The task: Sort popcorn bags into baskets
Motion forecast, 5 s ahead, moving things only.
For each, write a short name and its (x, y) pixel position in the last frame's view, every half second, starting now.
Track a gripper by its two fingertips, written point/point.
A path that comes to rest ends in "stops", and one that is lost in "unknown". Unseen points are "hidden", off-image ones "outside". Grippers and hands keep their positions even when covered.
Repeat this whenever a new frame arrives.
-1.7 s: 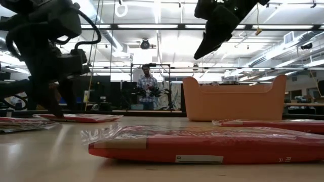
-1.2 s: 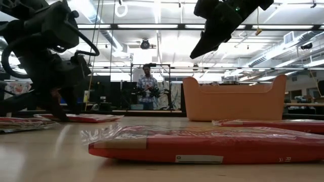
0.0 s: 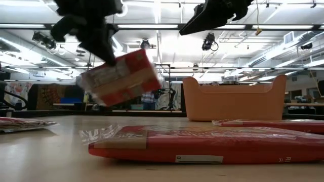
red popcorn bag: (120, 78) (141, 59) (162, 40) (170, 43) (185, 29) (210, 39) (218, 61) (222, 79) hidden hidden hidden
robot's left gripper: (116, 66)/(115, 66) (144, 39)/(144, 39) (155, 25)/(155, 25) (154, 25)/(153, 24) (142, 29)/(139, 25) (138, 20)/(134, 13) (138, 18)/(133, 10) (137, 20)/(132, 12) (135, 22)/(130, 15) (78, 77)/(66, 72) (21, 87)/outside
robot's right gripper: (183, 33)/(180, 34) (182, 31)/(178, 31) (181, 32)/(178, 31) (185, 39)/(184, 39) (198, 30)/(197, 29) (222, 35)/(221, 33) (235, 57)/(233, 56) (236, 69)/(232, 67) (257, 71)/(249, 68) (223, 48)/(221, 48) (212, 37)/(211, 39)

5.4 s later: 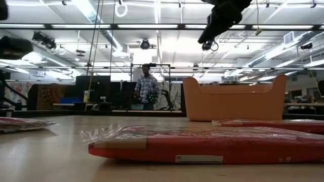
red popcorn bag: (18, 124) (20, 116) (21, 108) (60, 85) (108, 58) (147, 35) (153, 29) (159, 23) (172, 28) (196, 35) (221, 59)
robot's left gripper: outside outside outside (38, 66)/(38, 66) (99, 51)/(99, 51) (127, 25)/(126, 25) (137, 15)/(137, 15) (141, 8)/(141, 8) (141, 15)/(138, 14) (137, 33)/(134, 31) (135, 38)/(134, 36)
robot's right gripper: (200, 42)/(199, 42) (191, 52)/(190, 51) (189, 50)/(187, 50) (177, 47)/(174, 47) (165, 41)/(161, 39) (173, 49)/(169, 47) (179, 36)/(176, 34) (171, 11)/(169, 12) (177, 23)/(176, 23) (202, 33)/(202, 33) (225, 55)/(226, 54)

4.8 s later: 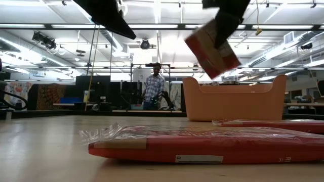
red popcorn bag: (213, 49) (234, 74) (227, 84) (229, 91) (230, 94) stops
robot's left gripper: (135, 38)/(133, 36) (135, 38)/(134, 36) (135, 38)/(133, 35) (130, 42)/(128, 39) (127, 42)/(124, 39) (123, 46)/(120, 43) (124, 45)/(121, 42) (124, 45)/(121, 42) (126, 43)/(123, 40) stops
robot's right gripper: (214, 46)/(215, 46) (235, 70)/(235, 70) (224, 79)/(225, 76) (218, 52)/(216, 54) (262, 84)/(252, 86) (276, 118)/(265, 118) (234, 99)/(228, 98) (302, 112)/(291, 112) (230, 107)/(225, 108) (245, 101)/(236, 98) (257, 112)/(249, 107)

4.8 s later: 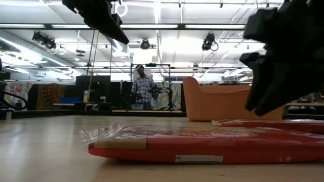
red popcorn bag: (276, 126) (276, 126) (276, 126) (276, 125) (276, 123) (263, 103) (250, 82) (237, 62) (233, 71) (229, 81) (226, 90)
robot's right gripper: (255, 116)/(246, 111) (277, 125)/(265, 118) (282, 126)/(267, 116) (289, 134)/(274, 123) (287, 130)/(286, 129) (271, 86)/(269, 86) (252, 52)/(251, 51) (239, 61)/(239, 60) (234, 78)/(233, 77) (220, 80)/(219, 76) (218, 60)/(214, 63)

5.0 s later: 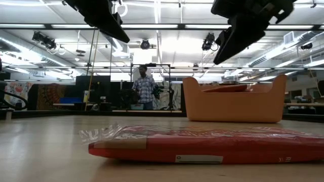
red popcorn bag: (210, 145) (210, 145) (210, 145) (218, 140) (239, 127) (238, 127) (238, 127) (238, 127) (238, 126) (234, 119) (230, 88)
robot's left gripper: (128, 42)/(126, 39) (127, 41)/(124, 37) (126, 42)/(122, 39) (122, 46)/(119, 42) stops
robot's right gripper: (218, 60)/(214, 63) (222, 87)/(215, 92) (208, 84)/(197, 90) (235, 145)/(223, 138) (229, 129)/(226, 123) (258, 98)/(248, 92) (260, 116)/(247, 104) (245, 129)/(234, 113) (245, 137)/(235, 121) (243, 133)/(243, 132) (233, 82)/(232, 82)

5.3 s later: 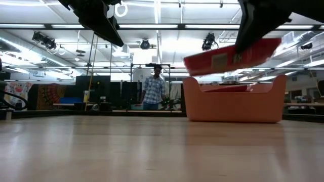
red popcorn bag: (232, 57) (231, 55) (228, 75) (226, 83) stops
robot's left gripper: (122, 45)/(119, 42) (126, 42)/(123, 38) (134, 30)/(130, 28) (116, 31)/(112, 27) (98, 30)/(94, 25) (86, 32)/(82, 26) (79, 34)/(75, 28) (82, 39)/(78, 34) stops
robot's right gripper: (237, 53)/(237, 53) (234, 51)/(234, 51) (235, 69)/(235, 68) (227, 77)/(226, 75) (227, 59)/(228, 60) (227, 58)/(228, 61) (235, 53)/(234, 57) (237, 50)/(236, 55) stops

